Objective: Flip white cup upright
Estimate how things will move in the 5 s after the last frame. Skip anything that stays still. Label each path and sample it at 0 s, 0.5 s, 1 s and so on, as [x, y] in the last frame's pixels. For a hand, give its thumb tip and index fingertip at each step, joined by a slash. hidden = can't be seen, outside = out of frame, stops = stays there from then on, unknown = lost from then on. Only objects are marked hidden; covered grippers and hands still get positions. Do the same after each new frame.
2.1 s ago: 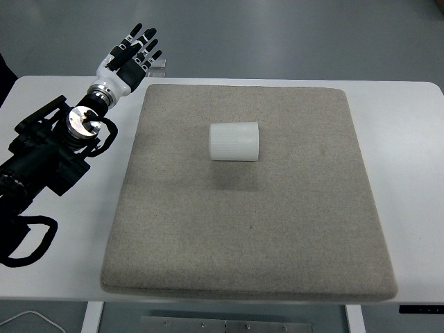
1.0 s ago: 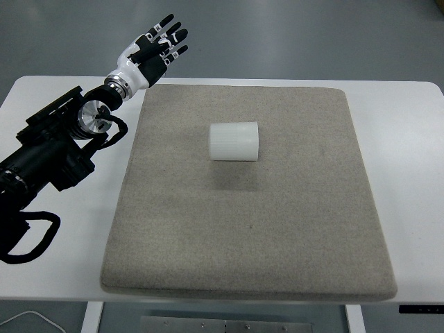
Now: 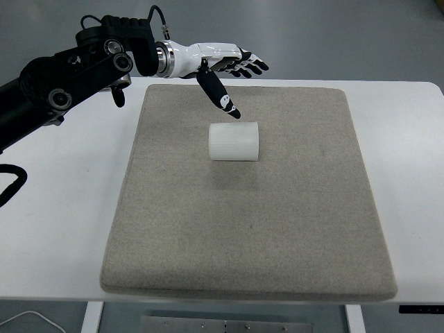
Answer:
white cup: [234, 142] [234, 142] [234, 142] [234, 142] [234, 142] [233, 140] [234, 129] [230, 93] [230, 72] [204, 74] [190, 98]
black and white robot hand: [239, 117]/[267, 68] [229, 133]/[260, 92] [225, 145]/[255, 107] [235, 155]/[264, 118] [237, 161]/[266, 125] [234, 162]/[263, 127] [238, 150]/[264, 116] [238, 112]/[255, 71] [235, 84]/[246, 37] [206, 84]/[213, 36] [193, 109]/[201, 64]

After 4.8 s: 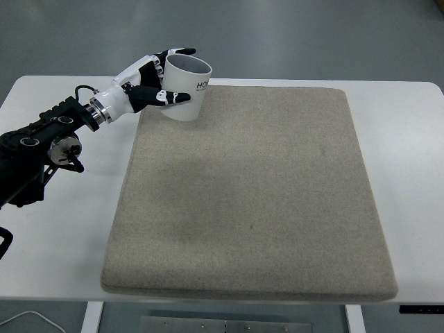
white cup: [186, 87] [195, 112] [199, 123] [204, 133] [194, 139] [200, 138] stops
black and white robot hand: [189, 97]/[194, 51] [198, 125]/[210, 80] [203, 135]/[214, 91] [207, 144]/[218, 101] [207, 132]/[215, 84] [200, 101]/[204, 50] [172, 55]/[158, 13] [147, 32]/[124, 5] [152, 41]/[133, 28] [158, 37]/[145, 29] [150, 34]/[136, 30]

